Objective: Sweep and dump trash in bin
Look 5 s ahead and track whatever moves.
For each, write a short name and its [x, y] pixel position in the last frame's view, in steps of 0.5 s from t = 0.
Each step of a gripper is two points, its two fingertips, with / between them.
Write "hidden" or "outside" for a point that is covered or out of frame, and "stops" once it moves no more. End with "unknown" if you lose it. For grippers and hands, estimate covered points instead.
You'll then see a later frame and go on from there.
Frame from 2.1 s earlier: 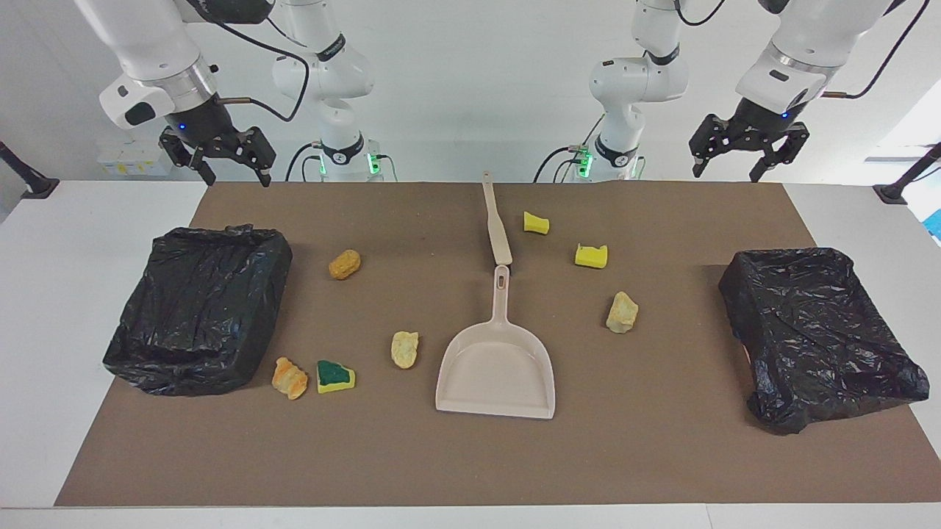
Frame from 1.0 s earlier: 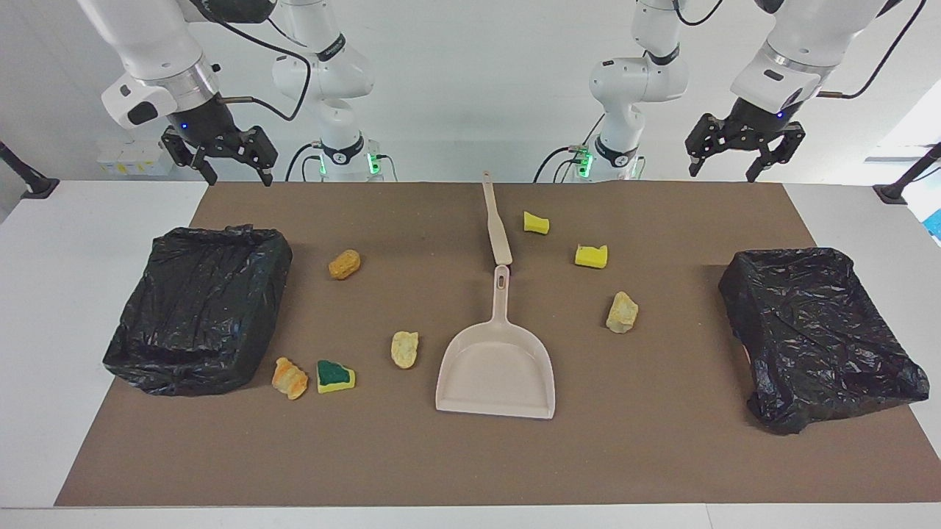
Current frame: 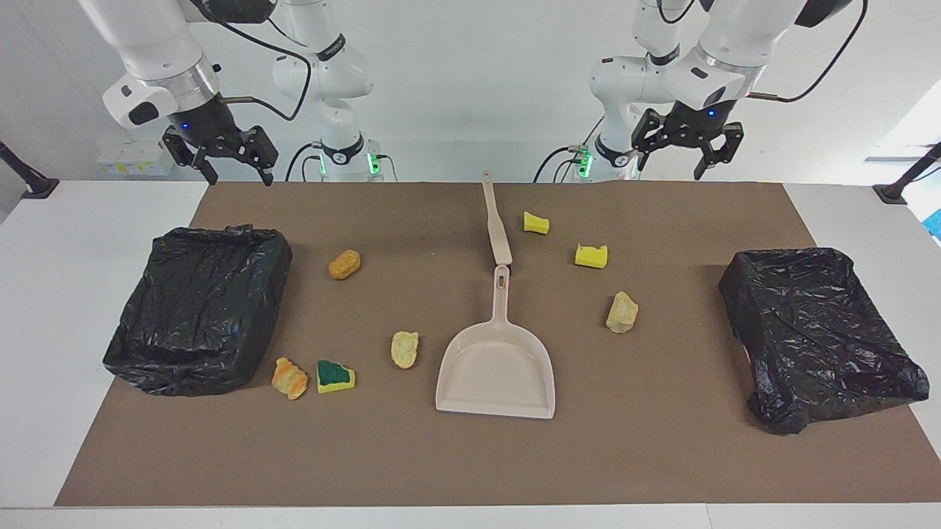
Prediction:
beige dustpan: [497, 360] [497, 360] [497, 360] [497, 360] [497, 360] [497, 360] [497, 360] [497, 360] [492, 360] [486, 360] [458, 346]
robot's left gripper: [637, 167]/[689, 175] [554, 175]/[601, 179] [510, 182]/[552, 186] [481, 194]/[517, 198] [474, 196]/[509, 199] [475, 201]/[510, 203] [472, 209]/[505, 211] [471, 212]/[504, 214] [470, 206]/[503, 207] [483, 205]/[498, 206] [508, 209]/[518, 208]
robot's right gripper: [216, 181]/[267, 182] [225, 203]/[275, 204] [254, 213]/[304, 212] [301, 244]/[349, 239] [357, 274]/[403, 270] [433, 302]/[478, 300] [484, 308]/[524, 307] [490, 307]/[516, 307] [487, 302]/[501, 302] [458, 301]/[472, 296] [389, 289]/[401, 279]

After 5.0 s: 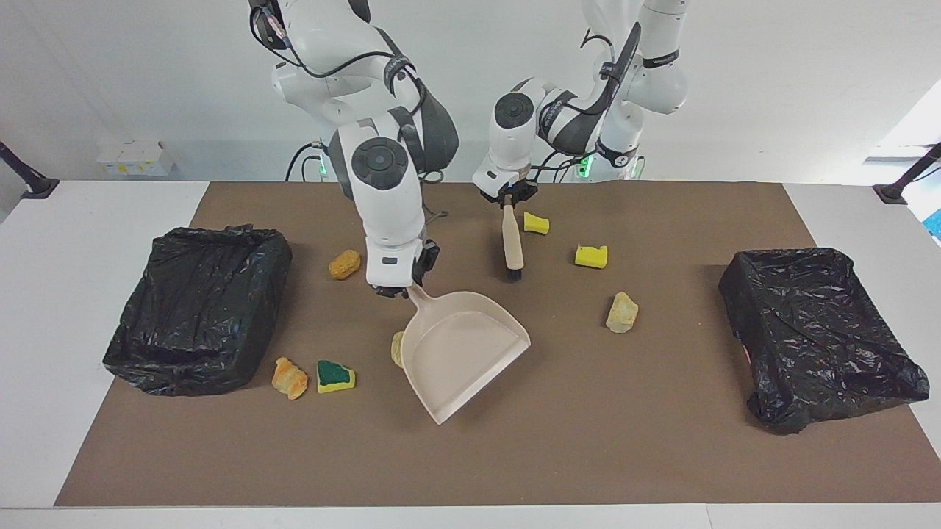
beige dustpan: [459, 347] [450, 336] [437, 284] [438, 279] [449, 275] [456, 279] stops
beige hand brush: [512, 235] [526, 241] [634, 275] [666, 289] [622, 289] [591, 273] [608, 260] [613, 256] [602, 254] [592, 252] [584, 254]
yellow sponge with green backing: [591, 256] [591, 256] [591, 256] [591, 256] [591, 256] [591, 256] [591, 256] [587, 259] [579, 266] [570, 273] [565, 279]
piece of bread: [622, 312] [622, 312] [622, 312] [620, 311] [600, 310] [556, 303] [547, 301] stops
robot's left gripper: [505, 208]/[515, 207] [542, 224]/[552, 222] [609, 246]/[618, 242] [648, 260]/[659, 257] [618, 258]/[629, 258] [582, 242]/[593, 244] [592, 225]/[602, 222] [598, 212]/[606, 206] [574, 215]/[581, 209] [557, 230]/[565, 225] [556, 232]/[564, 228]
robot's right gripper: [395, 291]/[407, 282] [365, 273]/[371, 260] [379, 271]/[382, 258] [384, 271]/[386, 259] [399, 266]/[400, 254] [406, 275]/[407, 264] stops

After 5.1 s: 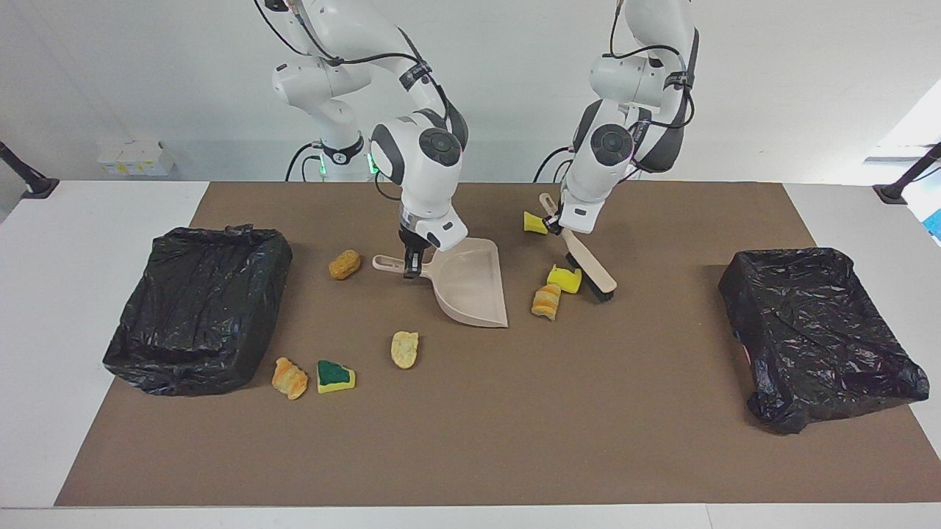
beige hand brush: [584, 256] [587, 250] [590, 250] [592, 241] [579, 225] [553, 204] [540, 205] [542, 227] [535, 241] [487, 235] [524, 250]
small yellow sponge: [537, 223] [537, 223] [537, 223] [537, 223] [537, 223] [537, 223] [534, 231] [529, 245] [517, 258] [465, 260] [465, 260]
yellow sponge with green backing: [565, 279] [565, 278] [567, 277] [572, 271] [572, 259] [562, 245] [553, 248] [544, 268] [535, 287] [498, 304] [498, 304]
robot's left gripper: [556, 232]/[564, 228] [561, 228]/[569, 223] [564, 226]/[573, 222] [566, 215]/[575, 211] [552, 201]/[560, 196] [522, 179]/[528, 172] [511, 188]/[516, 182] [515, 211]/[522, 206] [505, 221]/[514, 219] [473, 205]/[483, 205] [502, 218]/[512, 218]

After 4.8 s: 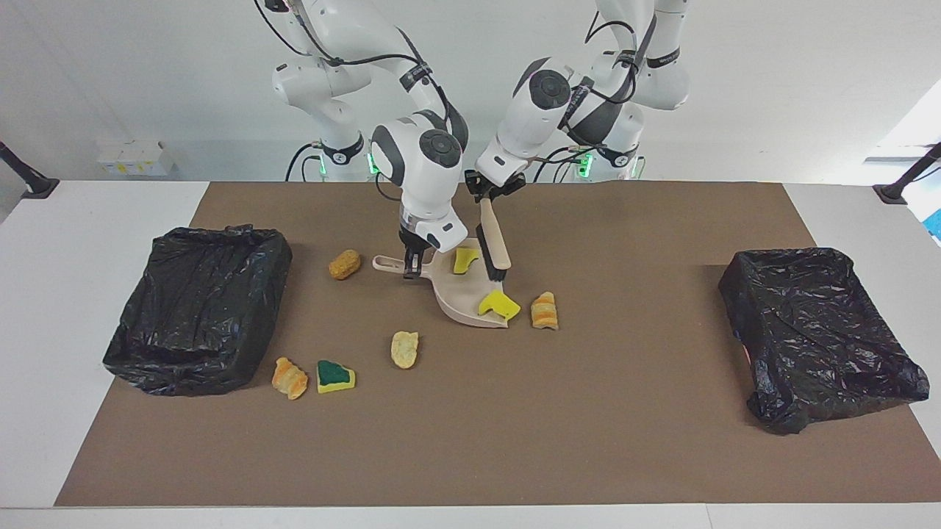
beige dustpan: [459, 281] [459, 281] [459, 281] [459, 281] [459, 281] [444, 277] [402, 263] [363, 252] [255, 240] [164, 257] [136, 290]
beige hand brush: [493, 232] [568, 276] [588, 296] [519, 275] [519, 268] [528, 248] [513, 221] [501, 208] [501, 213] stops
small yellow sponge: [465, 260] [465, 260] [465, 260] [465, 257] [465, 257] [451, 253] [411, 237] [373, 224] [271, 214] [187, 230] [171, 262]
yellow sponge with green backing: [498, 304] [498, 304] [498, 304] [458, 283] [456, 282] [440, 280] [397, 267] [359, 257] [250, 247] [158, 260] [139, 290]
piece of bread: [544, 310] [544, 310] [544, 310] [490, 284] [485, 282] [472, 278] [433, 263] [395, 250] [290, 238] [202, 257] [182, 295]
robot's left gripper: [476, 200]/[486, 200] [553, 247]/[563, 246] [584, 268]/[594, 269] [520, 244]/[530, 246] [511, 238]/[521, 239] [523, 222]/[533, 222] [499, 193]/[509, 192] [488, 186]/[497, 185] [488, 192]/[497, 191] [487, 197]/[516, 195] [510, 216]/[549, 216]
robot's right gripper: [408, 278]/[408, 267] [408, 278]/[408, 267] [408, 278]/[408, 267] [408, 278]/[408, 267] [408, 278]/[409, 267] [399, 277]/[400, 266] [348, 264]/[349, 252] [261, 253]/[263, 240] [153, 238]/[156, 226] [56, 247]/[64, 235] [47, 263]/[57, 249]

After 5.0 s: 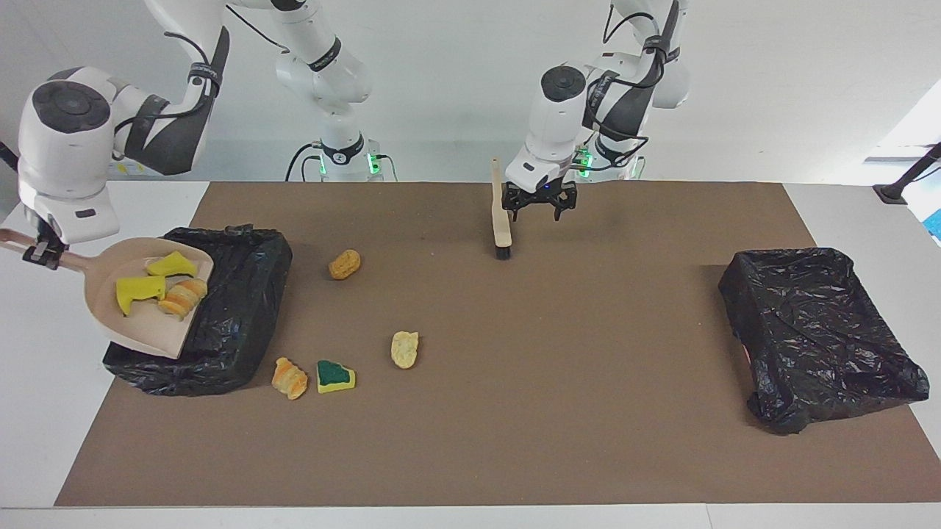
beige dustpan: [135, 292] [124, 286] [101, 284] [107, 279] [137, 279] [193, 280] [240, 286] [284, 293] [355, 300] [431, 316] [488, 342]
small yellow sponge: [172, 264] [175, 263] [163, 264] [176, 297] hidden hidden [176, 298] stops
yellow sponge with green backing: [140, 292] [158, 294] [143, 290] [187, 313] [201, 312] hidden [203, 314] stops
piece of bread: [182, 297] [228, 309] [229, 309] [229, 309] [229, 309] hidden hidden [229, 309] stops
robot's left gripper: [513, 218]/[552, 217] [575, 223]/[620, 224] [658, 186]/[710, 189] [694, 179]/[749, 182] [724, 184]/[779, 185] [716, 182]/[771, 185] [725, 180]/[780, 182] stops
robot's right gripper: [49, 264]/[58, 251] [39, 260]/[47, 245] [18, 253]/[24, 238] [22, 246]/[27, 230] [50, 247]/[58, 234] [111, 255]/[121, 242] [163, 242]/[176, 231] [230, 231]/[246, 225] [321, 232]/[336, 227] [416, 253]/[430, 251] [485, 286]/[498, 285]

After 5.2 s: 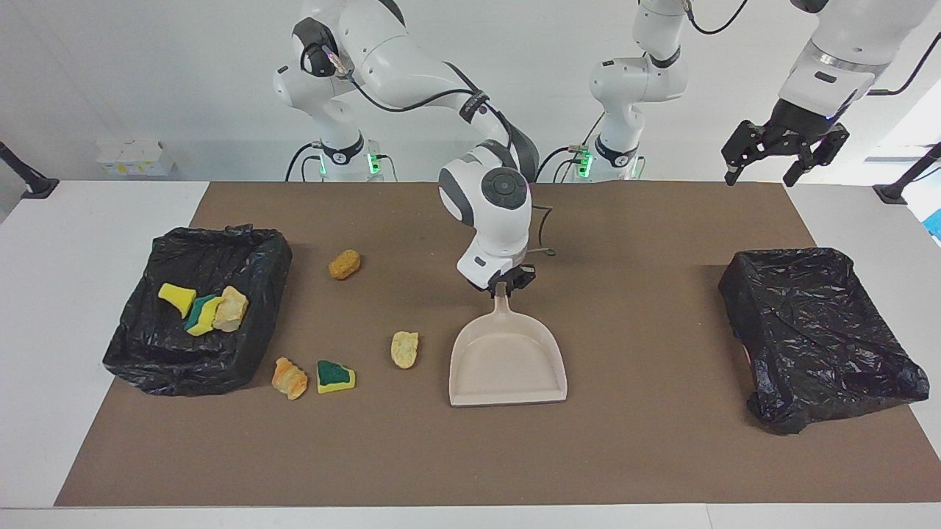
beige hand brush: hidden hidden hidden [500, 216] [500, 216] [500, 216] [499, 216] [497, 215] [455, 210] [406, 214] [387, 217]
robot's left gripper: [733, 181]/[787, 181] [733, 181]/[787, 181] [733, 181]/[787, 181] [727, 181]/[782, 182] [665, 173]/[720, 178] [599, 222]/[651, 229] [527, 285]/[572, 292] [506, 296]/[548, 304] [500, 296]/[540, 304] [490, 293]/[529, 301] [496, 295]/[525, 301]
robot's right gripper: [493, 296]/[507, 295] [499, 304]/[535, 301] [482, 268]/[522, 266] [464, 216]/[502, 214] [473, 192]/[508, 193] [478, 187]/[510, 186] [485, 185]/[505, 184] [483, 183]/[492, 183] [445, 172]/[455, 173] [411, 180]/[420, 185] [368, 189]/[376, 194]

